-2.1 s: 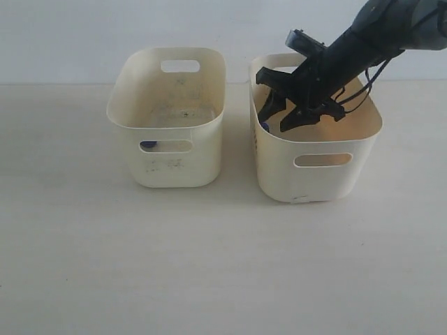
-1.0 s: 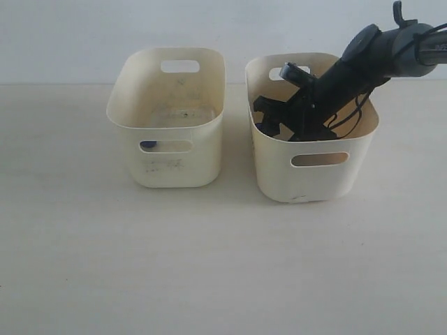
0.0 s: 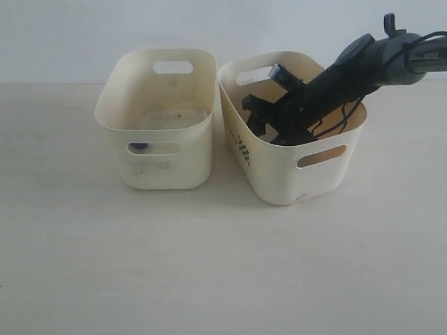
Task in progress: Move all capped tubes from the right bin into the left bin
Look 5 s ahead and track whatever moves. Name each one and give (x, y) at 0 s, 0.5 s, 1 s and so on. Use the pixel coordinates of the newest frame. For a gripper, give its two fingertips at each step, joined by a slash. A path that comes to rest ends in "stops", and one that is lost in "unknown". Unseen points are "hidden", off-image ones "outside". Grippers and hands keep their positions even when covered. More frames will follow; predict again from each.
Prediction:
cream bin with checkered logo: (292, 127) (291, 127) (301, 125) (308, 124) (308, 123) (308, 123) (307, 125) (312, 117) (321, 121) stops
clear tube with blue cap: hidden (261, 140) hidden hidden hidden hidden hidden hidden (279, 127) hidden (280, 128)
robot's right gripper: (234, 146)/(259, 159) (241, 156)/(254, 163) (278, 138)/(281, 139) (285, 115)/(285, 115) (326, 63)/(332, 62) (344, 99)/(369, 93) (368, 123)/(369, 123) (366, 124)/(367, 124) (378, 123)/(379, 123) (347, 121)/(404, 126) (345, 55)/(394, 64)

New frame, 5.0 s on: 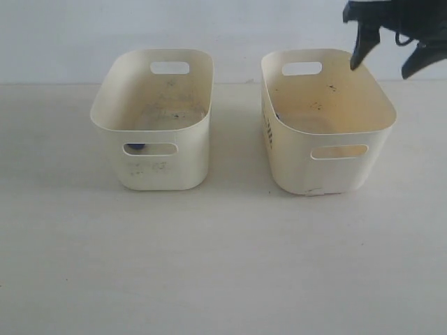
cream bin with checkered logo: (325, 121) (325, 121) (324, 122) (322, 122) (321, 122) (318, 120) (315, 119) (318, 124) (314, 122) (302, 117) (303, 117)
clear tube with blue cap: (280, 128) hidden hidden (279, 128) hidden hidden (273, 131) (273, 129) (269, 129) stops
robot's right gripper: (345, 55)/(394, 64) (275, 87)/(301, 96) (265, 112)/(299, 122) (265, 118)/(299, 129) (267, 138)/(301, 145) (271, 141)/(285, 144) (280, 133)/(281, 133) (268, 119)/(290, 125) (260, 130)/(291, 137) (259, 135)/(274, 139) (260, 134)/(275, 138)

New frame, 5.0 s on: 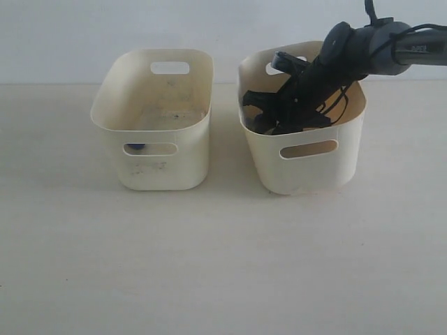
cream bin with checkered logo: (303, 117) (308, 124) stops
clear tube with blue cap: (267, 132) (273, 121) (290, 87) (258, 58) (168, 59) (156, 137) stops
robot's right gripper: (260, 134)/(275, 138) (264, 116)/(279, 120) (284, 76)/(301, 79) (271, 2)/(290, 11) (141, 41)/(177, 57) (221, 42)/(232, 44) (329, 79)/(337, 77) (320, 71)/(338, 69) (346, 83)/(381, 82) (345, 112)/(377, 113) (356, 112)/(356, 113)

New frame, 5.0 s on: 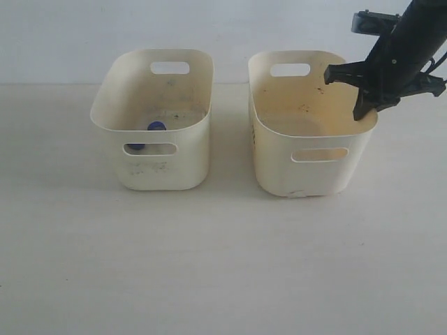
cream bin with checkered logo: (310, 124) (305, 120) (300, 116) (296, 113) (297, 116) (312, 68) (320, 71) (319, 117) (317, 149) (319, 139) (328, 126)
clear tube with orange cap: hidden hidden hidden hidden hidden (313, 87) hidden hidden hidden hidden (311, 129)
robot's right gripper: (356, 112)/(356, 113) (356, 104)/(356, 104) (340, 90)/(341, 90) (348, 122)/(348, 122) (350, 117)/(350, 117) (369, 73)/(369, 73) (375, 2)/(376, 2) (372, 126)/(372, 126) (362, 123)/(362, 124) (373, 115)/(374, 115) (379, 100)/(379, 101)

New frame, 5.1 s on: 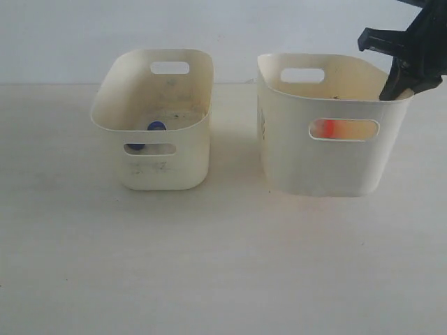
cream bin with checkered logo: (330, 124) (325, 113) (317, 125) (315, 127) stops
clear tube with orange cap: (311, 129) (305, 114) (294, 117) stops
robot's right gripper: (382, 93)/(383, 94) (364, 76)/(365, 76) (355, 88)/(371, 89) (352, 62)/(386, 61) (301, 81)/(316, 58) (297, 123)/(303, 98) (298, 129)/(304, 104) (299, 128)/(305, 102) (293, 126)/(297, 108) (294, 115)/(294, 115) (298, 120)/(299, 105)

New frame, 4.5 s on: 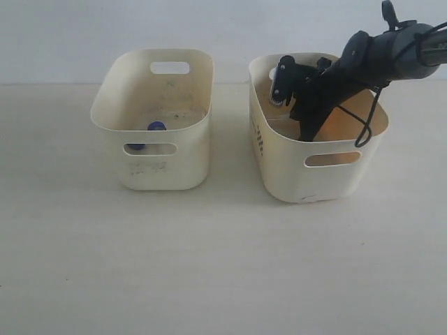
clear tube with orange cap: (292, 118) (292, 118) (292, 118) (294, 119) (293, 119) (292, 118) (293, 98) hidden hidden hidden hidden
robot's right gripper: (294, 115)/(294, 115) (298, 120)/(299, 105) (310, 125)/(306, 102) (317, 131)/(310, 104) (315, 135)/(310, 107) (311, 126)/(309, 109) (313, 94)/(314, 76) (228, 38)/(240, 29) (128, 62)/(167, 60) (162, 47)/(166, 46) (249, 122)/(249, 122)

